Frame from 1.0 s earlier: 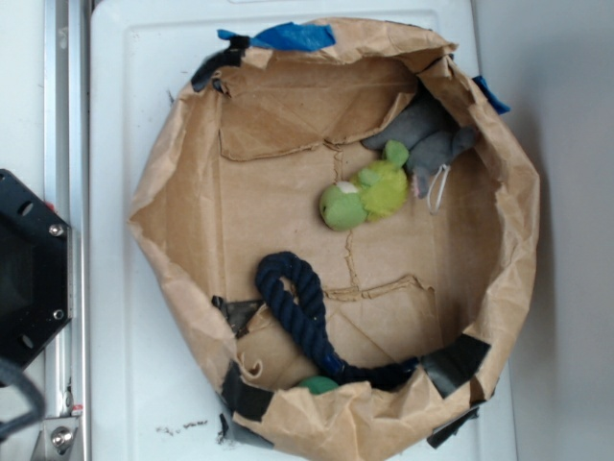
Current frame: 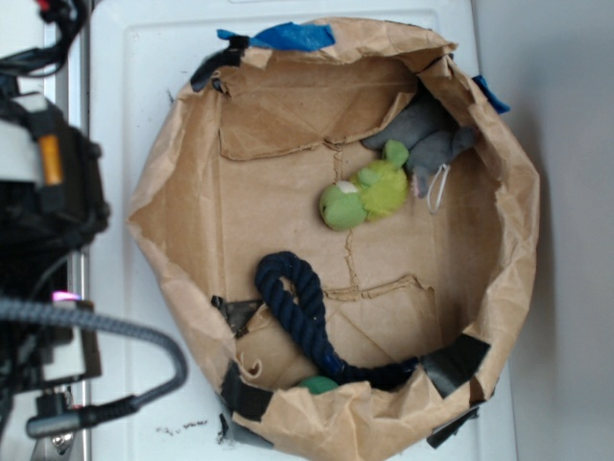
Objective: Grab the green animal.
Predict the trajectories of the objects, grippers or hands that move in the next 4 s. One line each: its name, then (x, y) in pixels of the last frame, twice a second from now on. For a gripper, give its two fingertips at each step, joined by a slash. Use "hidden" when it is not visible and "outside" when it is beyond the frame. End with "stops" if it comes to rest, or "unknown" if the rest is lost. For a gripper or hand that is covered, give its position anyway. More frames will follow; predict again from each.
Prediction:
green plush animal: (366, 191) (366, 191) (366, 191) hidden (366, 191) (364, 190) (363, 187) (324, 187) (284, 182)
black robot gripper: (65, 312)/(53, 168) (155, 316)/(141, 168) (305, 312)/(294, 168) (364, 283)/(352, 154) (381, 258)/(366, 149) (380, 237)/(364, 157) (378, 213)/(363, 171) (338, 216)/(324, 166) (299, 219)/(286, 156)

